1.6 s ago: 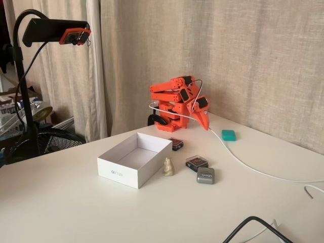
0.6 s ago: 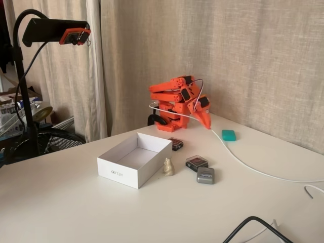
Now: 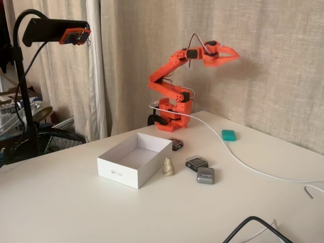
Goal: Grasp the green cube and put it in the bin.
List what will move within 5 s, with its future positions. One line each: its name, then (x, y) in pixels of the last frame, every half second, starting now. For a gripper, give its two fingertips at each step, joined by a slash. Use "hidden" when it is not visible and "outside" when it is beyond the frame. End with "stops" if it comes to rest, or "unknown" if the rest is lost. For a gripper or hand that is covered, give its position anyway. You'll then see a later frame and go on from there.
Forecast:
gripper: (239, 59)/(239, 59) (276, 61)/(280, 53) (240, 111)/(260, 105) (223, 119)/(243, 122) (218, 122)/(240, 127) (225, 126)/(247, 129) (217, 127)/(236, 133) (217, 131)/(232, 136) (221, 135)/(236, 138) stops

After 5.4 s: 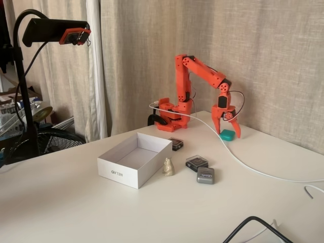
green cube: (227, 135) (227, 135) (231, 133) (244, 118) (196, 151) (182, 151) stops
gripper: (219, 136)/(234, 140) (221, 136)/(235, 140) (222, 135)/(233, 138) (243, 122)/(253, 120) (187, 112)/(190, 112) (179, 121)/(180, 123) (179, 137)/(179, 140) (186, 145)/(189, 153) (191, 137)/(197, 146) (182, 140)/(182, 149) (182, 145)/(182, 154)

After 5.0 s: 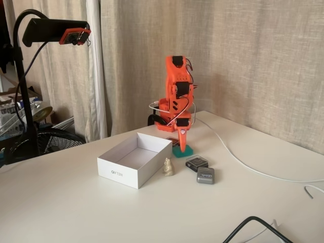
gripper: (182, 145)/(182, 154) (182, 149)/(183, 158) (183, 149)/(184, 155) (184, 146)/(184, 152) (184, 150)/(184, 155) (185, 151)/(186, 155) (185, 152)/(186, 156) (185, 152)/(186, 156) (185, 151)/(187, 160) (184, 151)/(186, 160) (180, 153)/(180, 161)

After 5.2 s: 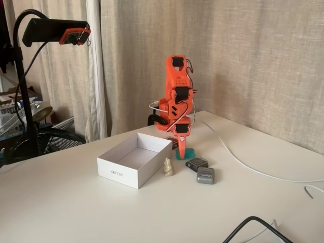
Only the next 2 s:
green cube: (185, 154) (185, 154) (187, 151) (189, 146) (192, 141)
gripper: (181, 154)/(181, 161) (182, 154)/(183, 161) (183, 154)/(183, 160) (184, 154)/(184, 157) (188, 151)/(189, 153)

